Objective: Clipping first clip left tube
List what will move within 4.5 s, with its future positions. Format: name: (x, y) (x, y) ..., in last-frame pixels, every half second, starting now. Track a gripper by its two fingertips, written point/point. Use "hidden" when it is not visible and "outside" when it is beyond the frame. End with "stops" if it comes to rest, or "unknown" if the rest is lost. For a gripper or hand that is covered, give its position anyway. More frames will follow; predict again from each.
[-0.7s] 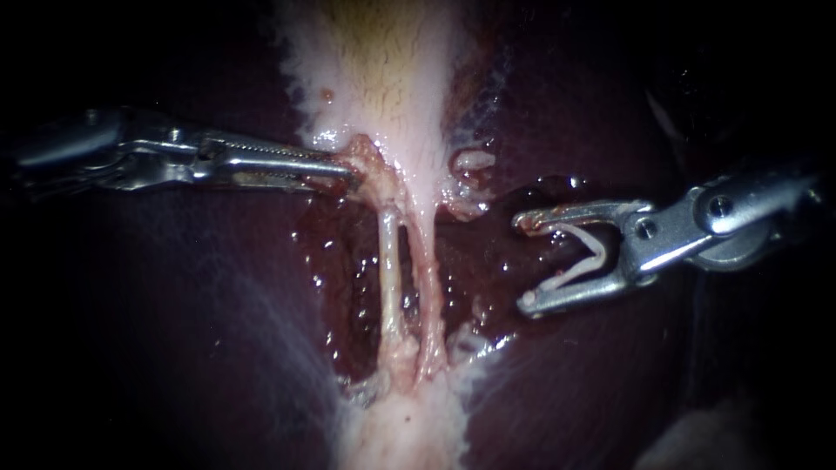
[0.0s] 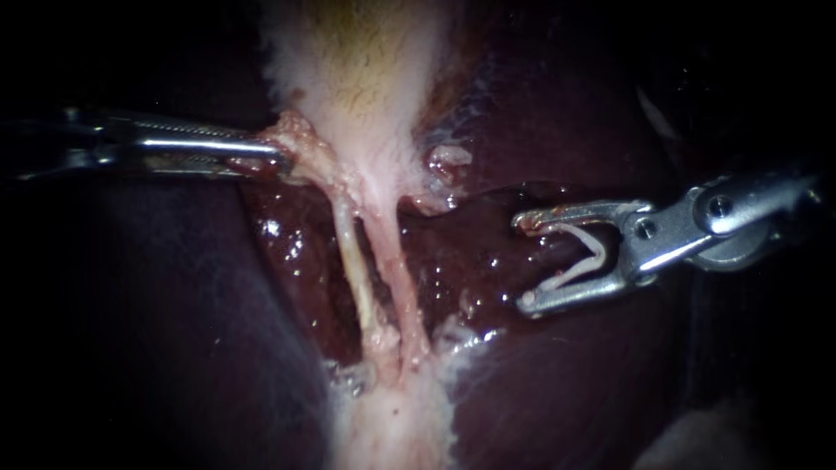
white surgical clip: (572, 261) (522, 283) (471, 305) (421, 328) (408, 305) (391, 311) (370, 347) (352, 382) (347, 374) (342, 364)
right gripper: (516, 223)/(521, 307) (469, 247)/(473, 328) (423, 271)/(425, 349) (376, 295)/(376, 371) (365, 277)/(364, 350) (346, 287)/(351, 358) (322, 324)/(334, 393) (302, 362)/(317, 423) (299, 368)/(308, 402) (297, 364)/(300, 380)

